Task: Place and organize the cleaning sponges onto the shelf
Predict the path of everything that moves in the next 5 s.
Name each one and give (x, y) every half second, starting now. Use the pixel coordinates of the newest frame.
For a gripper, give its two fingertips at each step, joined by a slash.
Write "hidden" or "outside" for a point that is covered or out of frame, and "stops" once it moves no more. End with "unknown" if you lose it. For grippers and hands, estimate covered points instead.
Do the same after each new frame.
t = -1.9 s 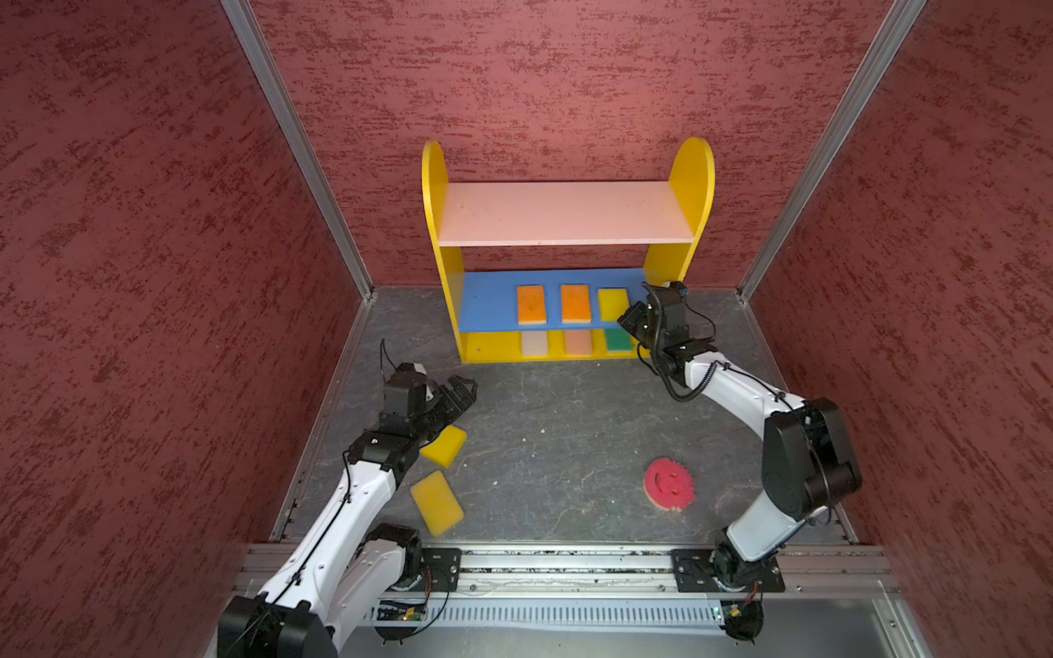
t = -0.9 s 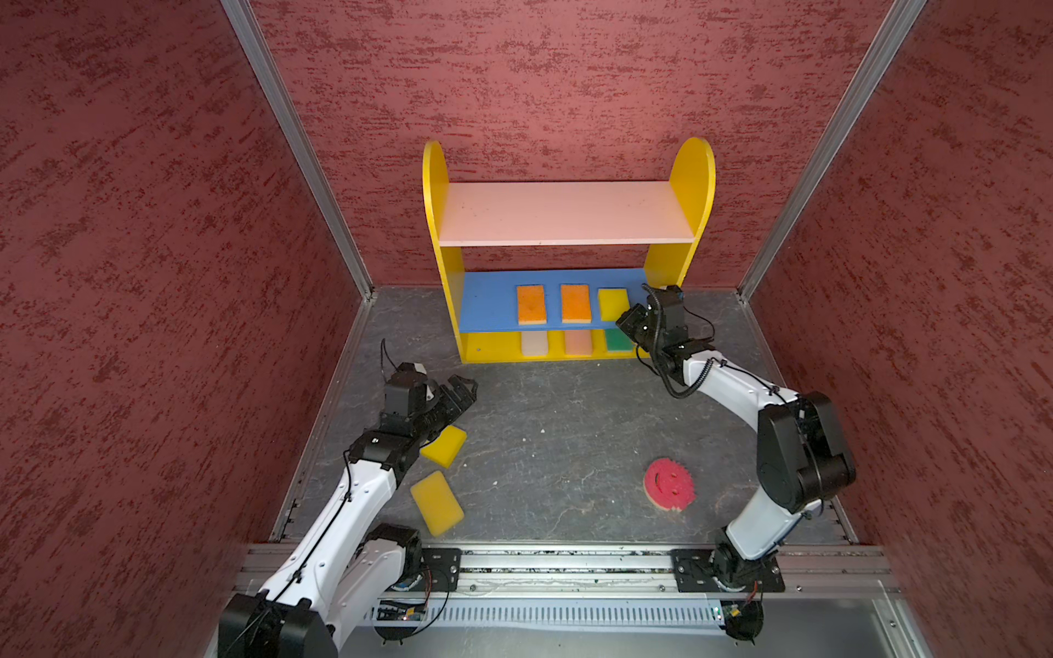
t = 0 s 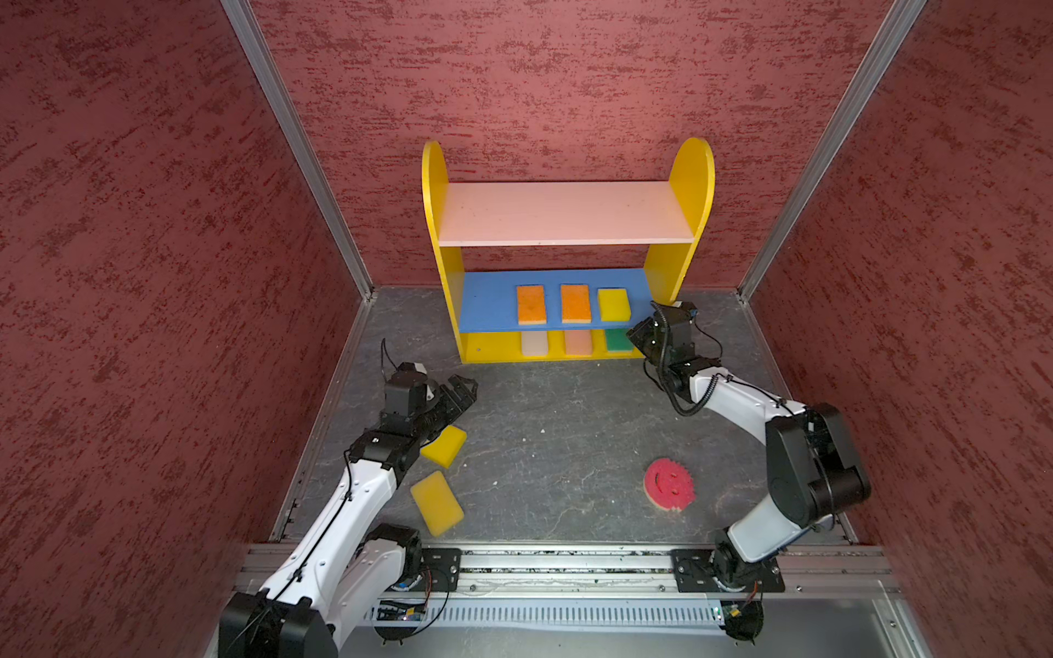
robot's left gripper: (449, 409)/(476, 384) (450, 409)/(476, 384) (451, 410)/(477, 384) (447, 410)/(473, 384) (505, 372)/(534, 357) (579, 324)/(604, 319) (608, 307)/(621, 307) (597, 301)/(616, 301) (599, 308)/(617, 307) stops
robot's right gripper: (638, 326)/(638, 326) (635, 321)/(635, 321) (635, 321)/(635, 321) (658, 362)/(670, 372) (661, 426)/(679, 439) (675, 423)/(678, 426) (664, 436)/(666, 437) stops

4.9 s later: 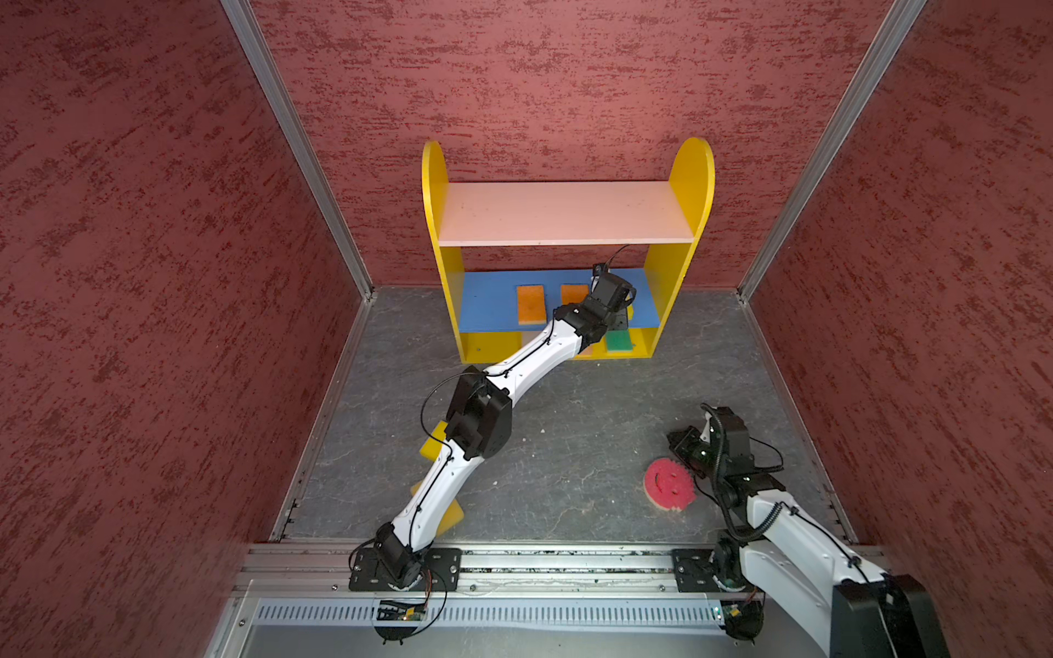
round red smiley sponge: (668, 484) (668, 484) (668, 484) (668, 484) (668, 484) (668, 484) (668, 484) (668, 484) (668, 484) (668, 484) (642, 489)
robot's left gripper: (604, 309)/(619, 308) (603, 309)/(622, 307) (609, 291)/(622, 290) (596, 284)/(609, 281) (598, 296)/(612, 293) (602, 292)/(616, 288) (602, 293)/(617, 289) (608, 290)/(623, 286) (571, 311)/(589, 308) (516, 363)/(536, 359) (497, 384)/(518, 377)
robot's right gripper: (667, 436)/(669, 438) (666, 438)/(668, 440) (669, 410)/(669, 410) (669, 399)/(669, 399) (667, 408)/(667, 408) (664, 414)/(664, 414) (661, 416)/(661, 416) (665, 413)/(665, 413) (677, 434)/(677, 434) (672, 455)/(689, 470) (639, 462)/(656, 474)

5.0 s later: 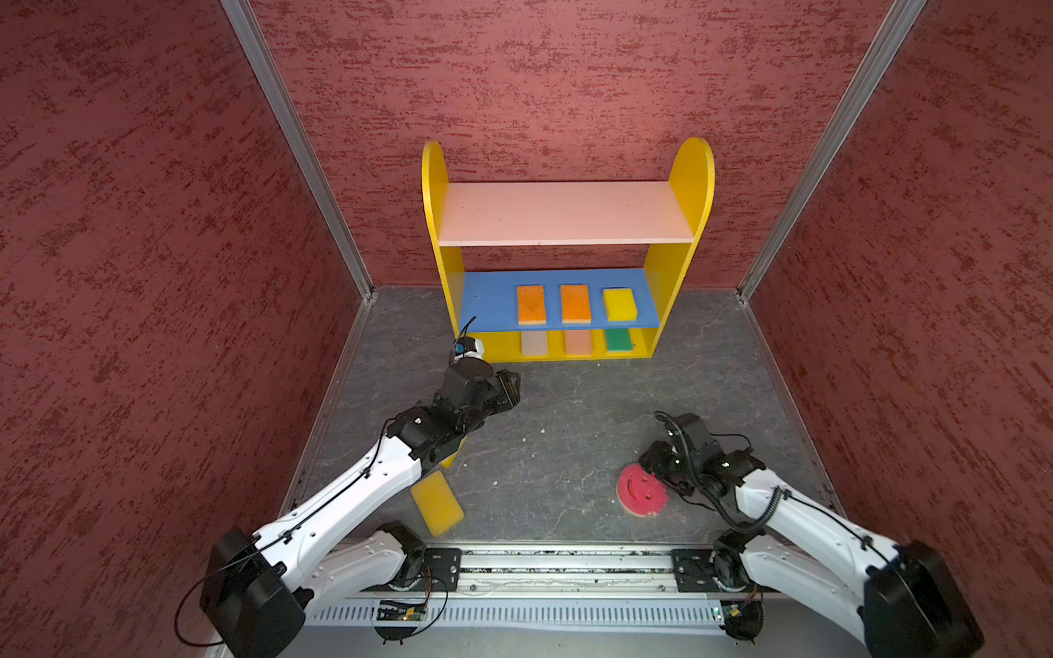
small yellow sponge: (444, 446) (444, 446) (444, 446) (460, 440) (480, 429) (480, 429) (472, 423) (471, 321) (486, 275) (501, 229) (516, 204)
robot's left gripper: (497, 384)/(518, 377) (452, 409)/(476, 395) (408, 442)/(440, 412) (458, 444)/(487, 417) (432, 430)/(455, 397) (439, 449)/(459, 423) (451, 434)/(469, 410) (434, 346)/(455, 323) (437, 294)/(464, 273) (485, 248)/(510, 236) (491, 236)/(519, 224)
robot's right gripper: (639, 462)/(656, 474) (582, 401)/(600, 406) (529, 423)/(547, 422) (518, 426)/(535, 426) (490, 413)/(505, 414) (489, 430)/(504, 430) (486, 419)/(486, 419) (484, 319)/(484, 319) (501, 240)/(501, 240) (517, 225)/(517, 225) (536, 209)/(536, 209)

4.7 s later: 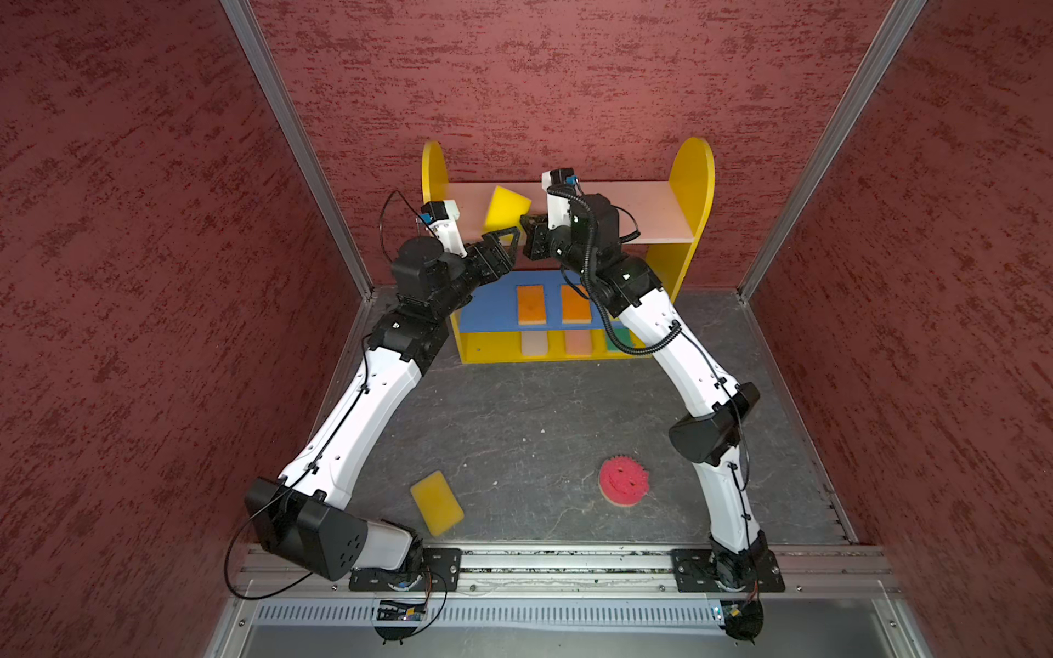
small yellow sponge: (507, 211) (518, 204) (524, 209) (527, 213) (528, 212) (528, 206) (526, 214) stops
robot's left gripper: (490, 242)/(516, 230) (488, 229)/(520, 215) (490, 205)/(525, 192) (495, 197)/(528, 183) (504, 192)/(518, 184) (497, 201)/(508, 194) (493, 192)/(508, 184) (489, 203)/(506, 195) (506, 213)/(523, 205) stops
robot's right gripper: (525, 217)/(525, 217) (536, 209)/(538, 209) (530, 208)/(546, 207) (545, 211)/(554, 211) (549, 214)/(550, 214) (546, 216)/(547, 216) (545, 218)/(546, 218) (545, 219)/(546, 219) (544, 220)/(545, 220) (547, 218)/(549, 218) (552, 214)/(554, 215)

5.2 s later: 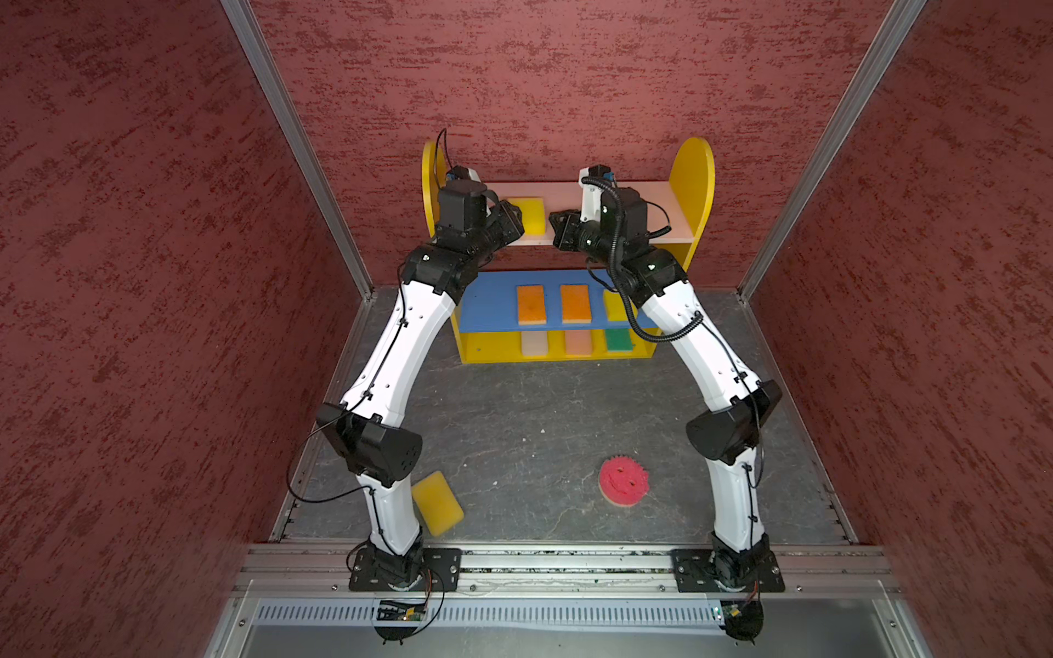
large golden-yellow sponge: (436, 503) (436, 503) (436, 503) (436, 503) (436, 503) (436, 503) (436, 503) (436, 503) (437, 501) (485, 394) (564, 219)
robot's left gripper: (500, 220)/(518, 210) (486, 207)/(506, 195) (508, 217)/(525, 207) (512, 218)/(530, 208) (501, 214)/(518, 203) (456, 238)/(476, 226) (362, 332)/(401, 308) (348, 374)/(393, 342) (355, 384)/(398, 352) (372, 374)/(412, 344) (404, 322)/(440, 296)
robot's right gripper: (554, 215)/(557, 215) (557, 217)/(561, 218) (557, 215)/(561, 216) (556, 215)/(560, 216) (554, 216)/(558, 217) (561, 243)/(566, 243) (493, 393)/(513, 380) (449, 501)/(465, 481) (440, 515)/(451, 502) (489, 417)/(490, 417) (570, 228)/(571, 228)

